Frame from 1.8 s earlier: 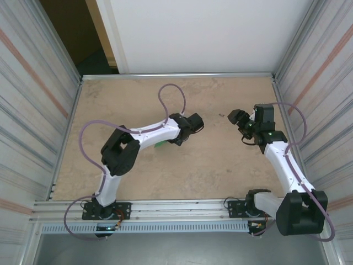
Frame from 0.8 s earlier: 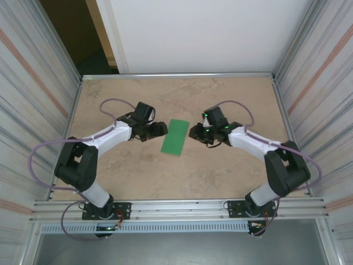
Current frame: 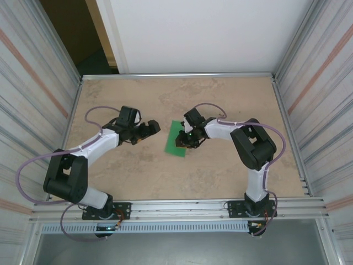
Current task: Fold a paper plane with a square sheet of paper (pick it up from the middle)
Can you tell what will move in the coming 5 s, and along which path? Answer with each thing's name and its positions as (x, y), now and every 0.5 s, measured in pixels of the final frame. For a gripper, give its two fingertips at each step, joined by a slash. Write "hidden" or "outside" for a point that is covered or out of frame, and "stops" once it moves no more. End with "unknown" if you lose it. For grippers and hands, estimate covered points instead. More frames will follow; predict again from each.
robot's left gripper: (144, 137)/(159, 130) (168, 138)/(173, 135) (179, 139)/(182, 137) (177, 141)/(180, 139) (177, 141)/(180, 140) (177, 141)/(180, 139) (171, 137)/(176, 134) (167, 144)/(171, 142) (168, 148)/(172, 145) (171, 150)/(175, 147) (174, 145)/(177, 143)
robot's right gripper: (177, 146)/(180, 146) (182, 145)/(185, 145) (182, 145)/(184, 145) (185, 147)/(186, 148) (188, 151)/(189, 151) (193, 155)/(194, 156) (186, 142)/(189, 143) (187, 144)/(189, 145) stops

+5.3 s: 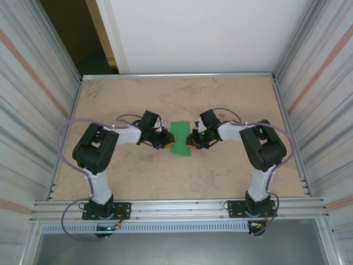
green paper sheet: (180, 138) (180, 137) (180, 136) (180, 136) (180, 136) (180, 136) (179, 139) (178, 142) stops
robot's left gripper: (174, 144)/(176, 142) (174, 142)/(175, 142) (174, 141)/(175, 140) (174, 141)/(175, 141) (174, 142)/(174, 141) (174, 142)/(175, 141) (165, 140)/(169, 135) (170, 133)/(173, 130) (173, 136)/(175, 134) stops
robot's right gripper: (186, 144)/(188, 145) (185, 139)/(191, 141) (174, 151)/(183, 143) (176, 151)/(184, 142) (178, 149)/(183, 144) (177, 149)/(179, 146) (178, 151)/(178, 151) (175, 155)/(176, 155) (175, 155)/(176, 155) (181, 151)/(181, 151) (182, 151)/(182, 151)

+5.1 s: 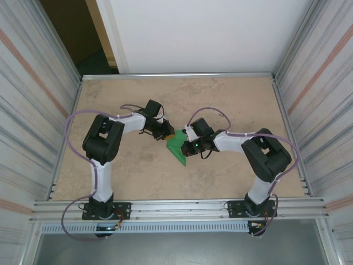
robot's left gripper: (173, 137)/(175, 136) (173, 137)/(175, 135) (173, 137)/(175, 135) (170, 132)/(172, 130) (175, 145)/(177, 144) (176, 148)/(178, 147) (175, 149)/(177, 148) (174, 151)/(176, 150) (174, 151)/(175, 150) (173, 152)/(175, 150) (173, 149)/(175, 148)

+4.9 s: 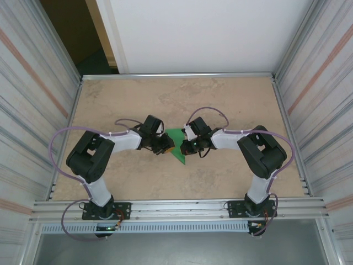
robot's right gripper: (182, 151)/(182, 151) (182, 151)/(182, 151) (183, 142)/(188, 142) (177, 156)/(177, 156) (176, 157)/(176, 157) (177, 156)/(177, 156) (177, 155)/(177, 155) (178, 155)/(178, 155) (179, 155)/(179, 155) (183, 158)/(183, 158) (184, 155)/(184, 155)

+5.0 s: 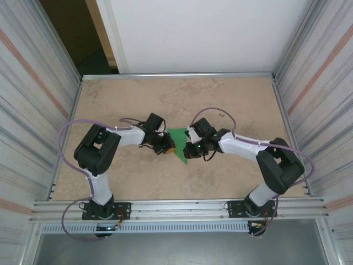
robot's left gripper: (174, 150)/(175, 149) (174, 150)/(175, 149) (174, 150)/(175, 149) (174, 150)/(175, 149) (174, 149)/(175, 148) (174, 149)/(175, 148) (170, 145)/(173, 143) (158, 136)/(161, 134) (161, 144)/(165, 140) (169, 146)/(172, 142) (170, 148)/(174, 145)
robot's right gripper: (184, 155)/(185, 155) (178, 158)/(178, 158) (181, 158)/(181, 158) (190, 163)/(190, 163) (181, 156)/(181, 156) (180, 158)/(181, 158) (181, 158)/(181, 158) (181, 157)/(184, 157) (181, 148)/(185, 149) (184, 149)/(187, 149) (185, 149)/(187, 149)

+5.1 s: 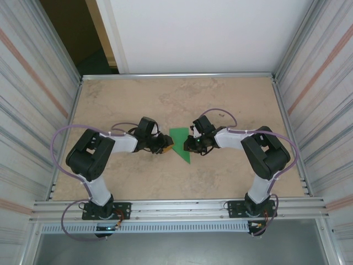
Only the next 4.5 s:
robot's left gripper: (171, 148)/(174, 145) (171, 148)/(174, 145) (174, 145)/(177, 142) (174, 145)/(176, 143) (175, 142)/(176, 141) (176, 138)/(177, 138) (176, 139)/(177, 138) (175, 139)/(177, 137) (160, 135)/(164, 130) (165, 143)/(169, 139)
robot's right gripper: (185, 149)/(187, 149) (185, 148)/(187, 149) (185, 148)/(187, 148) (184, 147)/(187, 148) (186, 142)/(193, 143) (182, 151)/(189, 148) (184, 151)/(189, 149) (187, 150)/(190, 148) (185, 152)/(186, 152) (185, 151)/(185, 150)

